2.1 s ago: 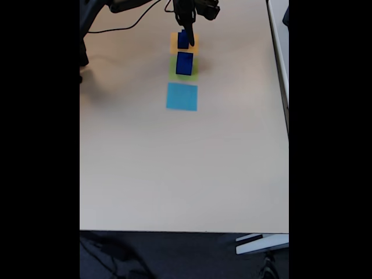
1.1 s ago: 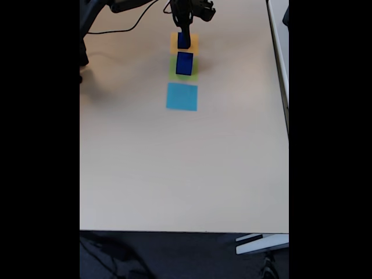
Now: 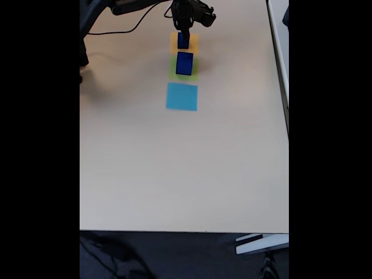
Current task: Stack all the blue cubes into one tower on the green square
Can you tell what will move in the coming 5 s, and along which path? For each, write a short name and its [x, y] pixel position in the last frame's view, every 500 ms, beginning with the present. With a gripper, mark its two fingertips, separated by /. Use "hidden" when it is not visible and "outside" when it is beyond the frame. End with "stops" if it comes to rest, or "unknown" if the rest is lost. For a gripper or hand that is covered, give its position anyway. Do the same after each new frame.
small blue cube: [186, 35] [189, 37] [200, 31] [198, 48] [195, 65] [193, 80] [188, 87] [183, 94] stops
gripper: [186, 35]/[187, 39] [188, 37]/[189, 41] [199, 30]/[201, 34] [200, 51]/[201, 55] [198, 69]/[199, 73] [193, 79]/[193, 83] [187, 91]/[187, 95] [184, 92]/[184, 96] [185, 92]/[185, 99] [193, 89]/[193, 98] [218, 63]/[219, 73]

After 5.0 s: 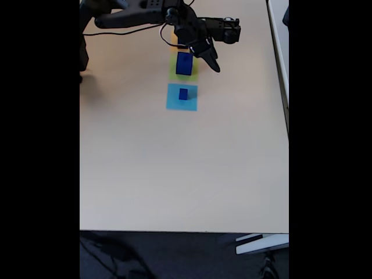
gripper: [218, 63]/[219, 73] [214, 32]/[215, 45] [199, 36]/[200, 48] [193, 38]/[193, 50] [192, 42]/[192, 53] [192, 48]/[193, 59] [190, 52]/[191, 62] [188, 53]/[190, 63] [187, 54]/[188, 62] [187, 55]/[187, 60] [187, 55]/[187, 57]

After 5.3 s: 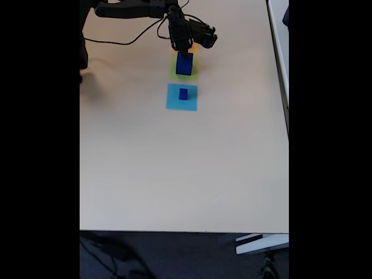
tiny blue cube: [186, 58] [185, 61] hidden hidden hidden hidden hidden hidden [184, 91] stops
gripper: [187, 56]/[187, 57] [185, 61]/[185, 63] [190, 66]/[190, 67] [191, 74]/[191, 76] [188, 80]/[188, 82] [188, 83]/[188, 85] [186, 86]/[186, 87] [186, 88]/[186, 90] stops

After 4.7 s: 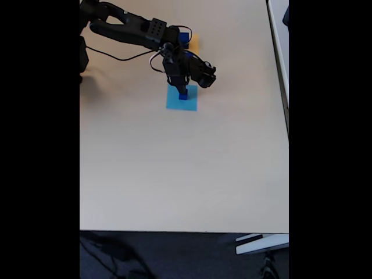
gripper: [185, 89]/[185, 91] [185, 90]/[185, 93] [186, 88]/[186, 92] [194, 82]/[194, 93] [214, 46]/[216, 60] [201, 23]/[200, 38] [197, 9]/[196, 40] [188, 21]/[188, 46] [183, 28]/[183, 50] [184, 31]/[183, 53] [182, 33]/[181, 54]

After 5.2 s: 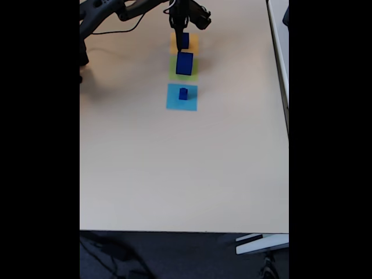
medium blue cube: [183, 41] [183, 41] [183, 41] [183, 41] [185, 40] [189, 36] [190, 36] [189, 45] [188, 48] [188, 51] [187, 53]
gripper: [182, 33]/[181, 53] [182, 37]/[181, 56] [182, 40]/[181, 52] [182, 40]/[182, 47] [182, 41]/[182, 48] [186, 35]/[186, 42] [189, 35]/[189, 42] [187, 44]/[186, 51] [186, 46]/[186, 53] [186, 49]/[185, 56] [185, 51]/[184, 59]

